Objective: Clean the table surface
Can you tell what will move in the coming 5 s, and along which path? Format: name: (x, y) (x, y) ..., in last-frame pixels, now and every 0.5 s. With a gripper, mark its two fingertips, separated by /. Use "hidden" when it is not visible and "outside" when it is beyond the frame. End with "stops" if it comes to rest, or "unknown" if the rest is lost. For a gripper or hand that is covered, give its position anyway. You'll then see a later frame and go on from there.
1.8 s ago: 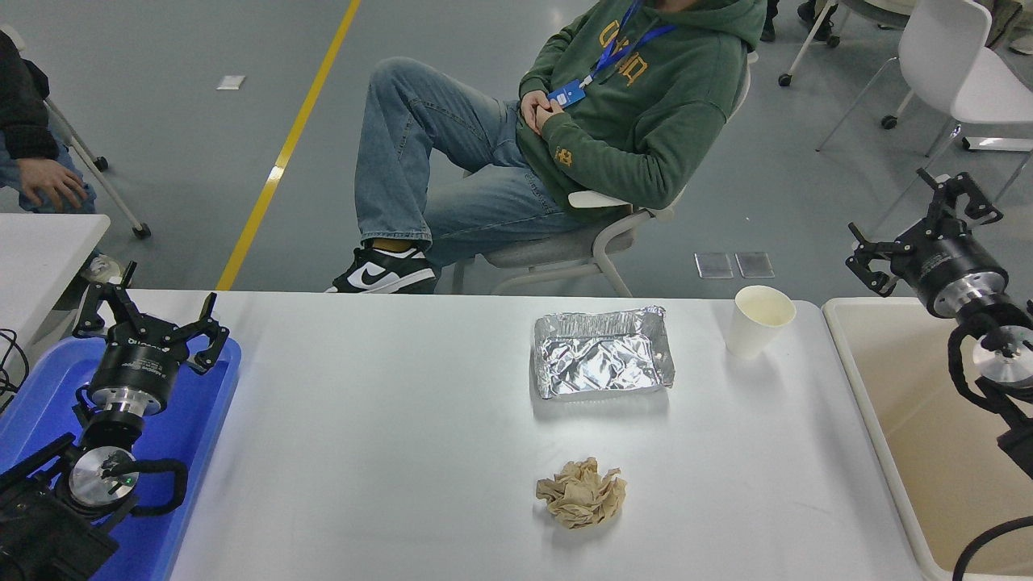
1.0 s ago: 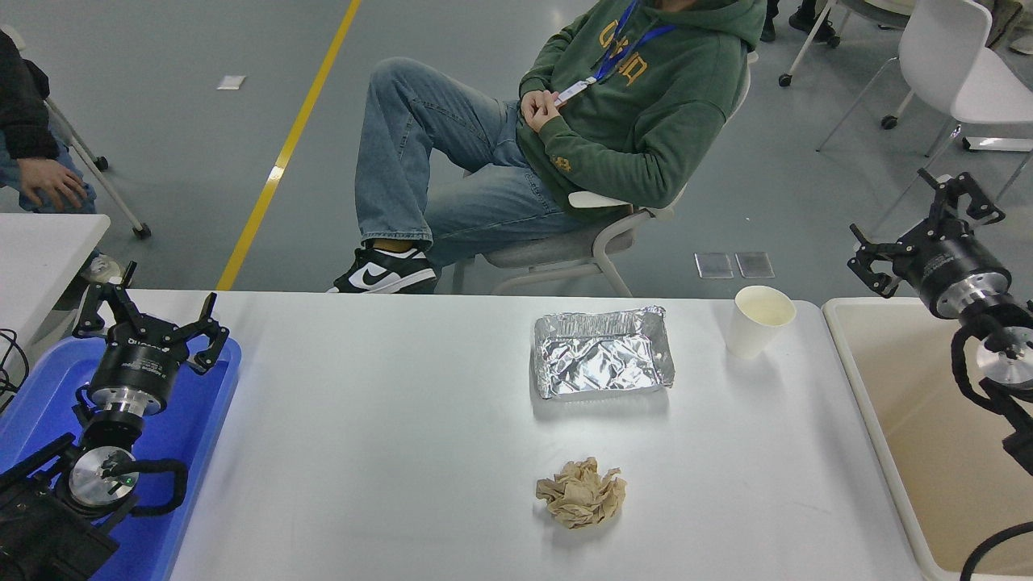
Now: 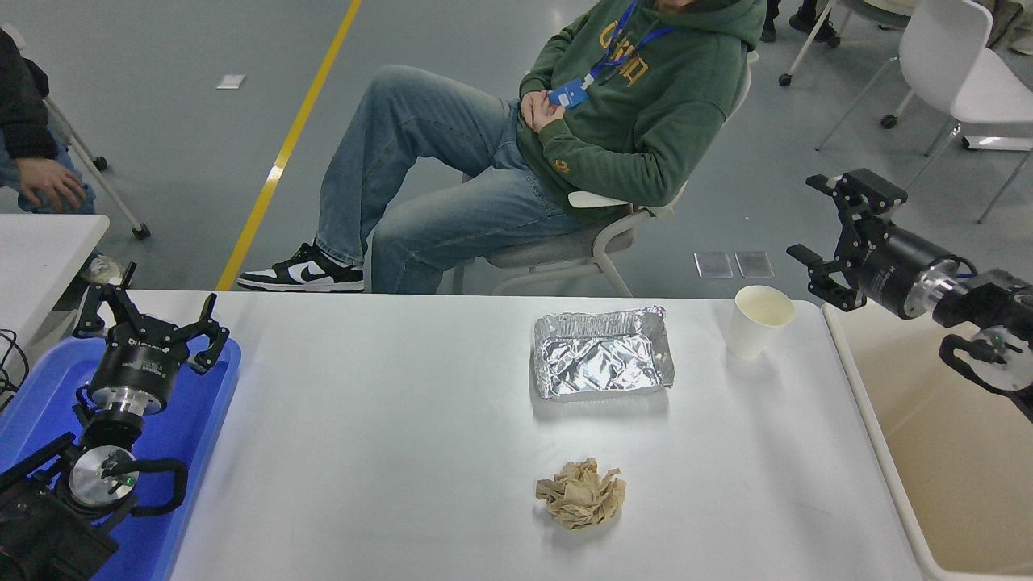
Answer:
white paper cup: (759, 321) (759, 321) (759, 321) (759, 321) (759, 321) (758, 322) (751, 324) (736, 324) (741, 315) (757, 306) (797, 286)
right gripper: (789, 250)/(810, 179) (783, 308)/(750, 262) (781, 308)/(752, 288) (766, 308)/(747, 293) (756, 308)/(746, 297) (763, 310)/(755, 299) (744, 317)/(736, 305) (751, 319)/(744, 307) (765, 311)/(759, 299) (783, 306)/(781, 292) (825, 293)/(829, 282)

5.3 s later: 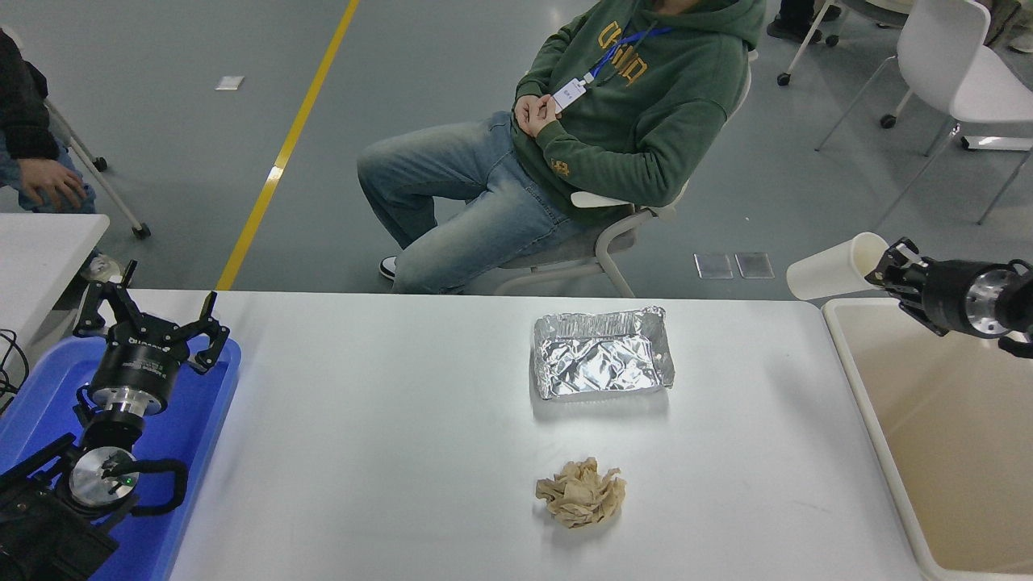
white paper cup: (841, 266) (894, 222) (922, 223) (927, 228) (962, 224) (986, 254) (990, 266) (995, 270) (998, 273) (1002, 285) (1009, 306)
right gripper: (870, 279)/(878, 271) (939, 246)/(940, 234) (977, 255)/(982, 242) (983, 263)/(990, 248) (1014, 255)/(1018, 242) (1021, 273)/(1027, 264) (1020, 281)/(1026, 271) (1023, 278)/(1024, 266) (1023, 278)/(1021, 267) (1025, 284)/(1022, 273) outside

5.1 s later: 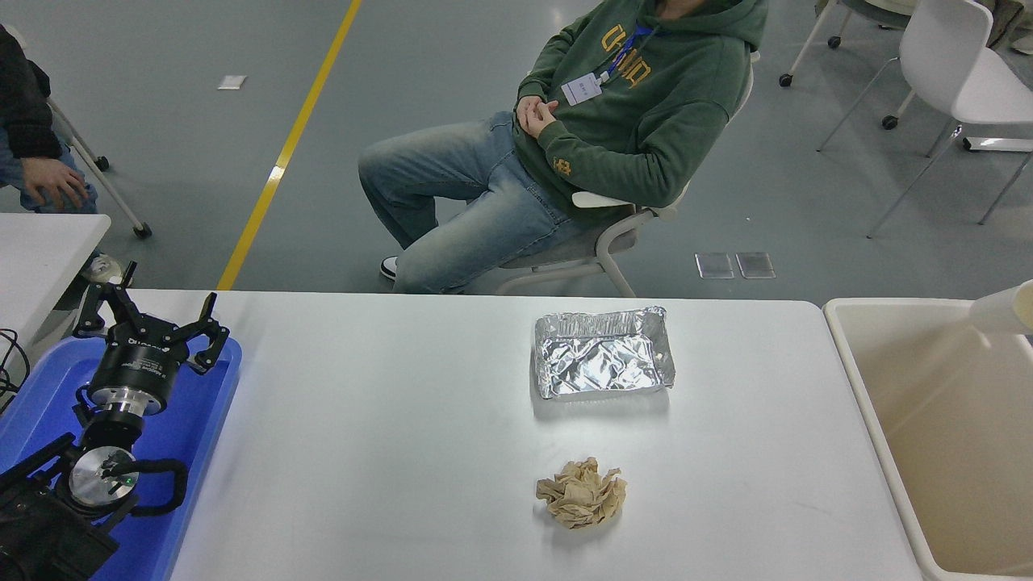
right gripper: outside outside outside (959, 322)/(938, 256) (814, 282)/(808, 214) (727, 270)/(721, 199) (685, 291)/(691, 220) (672, 302)/(707, 237) (689, 311)/(743, 260) (690, 324)/(747, 278) (689, 326)/(746, 281)

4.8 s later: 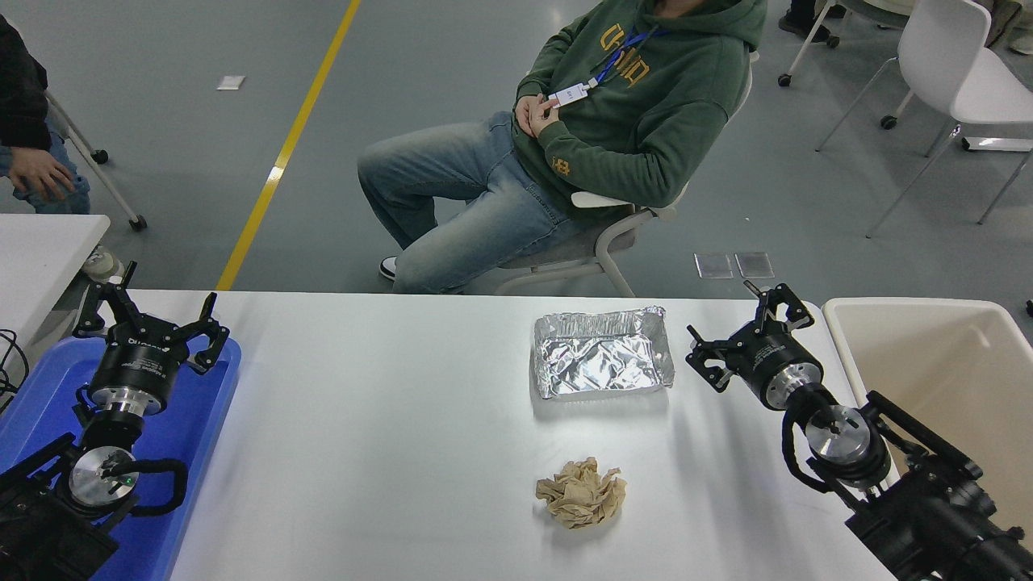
right gripper: (689, 328)/(746, 282) (688, 322)/(746, 277) (707, 325)/(752, 268) (705, 316)/(704, 257) (673, 309)/(650, 282) (654, 325)/(636, 307) (651, 352)/(640, 334) (651, 374)/(643, 359) (644, 385)/(637, 371) stops

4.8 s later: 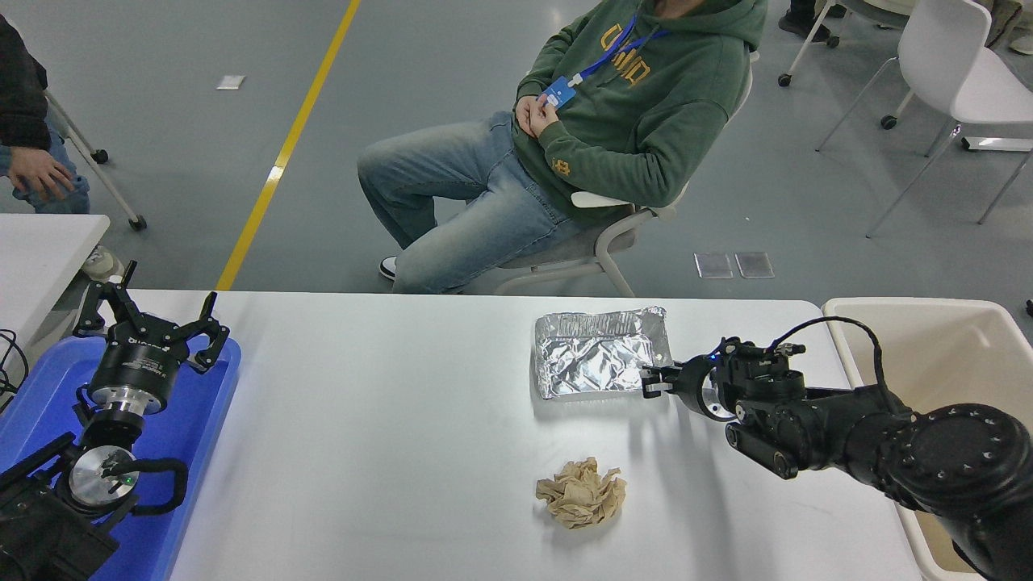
aluminum foil tray: (602, 353) (596, 352) (616, 339) (689, 295) (776, 247) (837, 229) (859, 220) (900, 215) (973, 217) (1025, 230) (1004, 257)
right gripper: (646, 386)/(642, 376) (645, 376)/(642, 367) (669, 360)/(669, 351) (746, 325)/(750, 315) (834, 291)/(841, 281) (893, 282)/(902, 274) (915, 276)/(925, 268) (957, 273)/(966, 264) (1004, 271)/(1014, 263) outside outside

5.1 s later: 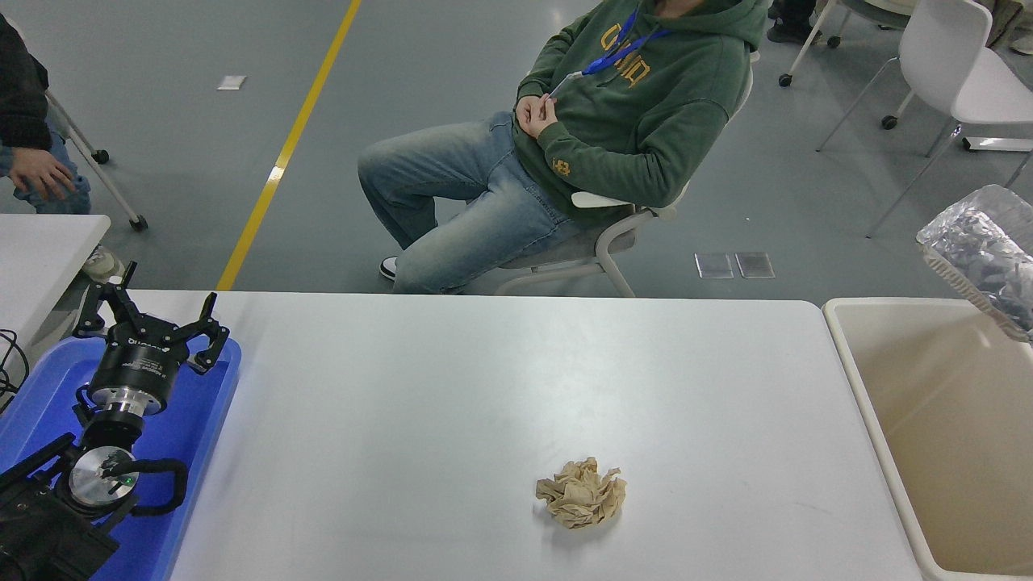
aluminum foil tray: (999, 263) (985, 276) (913, 360) hidden hidden hidden hidden hidden hidden hidden hidden
right gripper: outside (1025, 331)/(1023, 320) (1029, 359)/(1013, 321) (1031, 370)/(1003, 306) (1015, 353)/(988, 286) (929, 295)/(915, 226) (835, 258)/(831, 189) (737, 271)/(736, 200) (690, 284)/(712, 210) (676, 278)/(721, 213) (689, 281)/(740, 222)

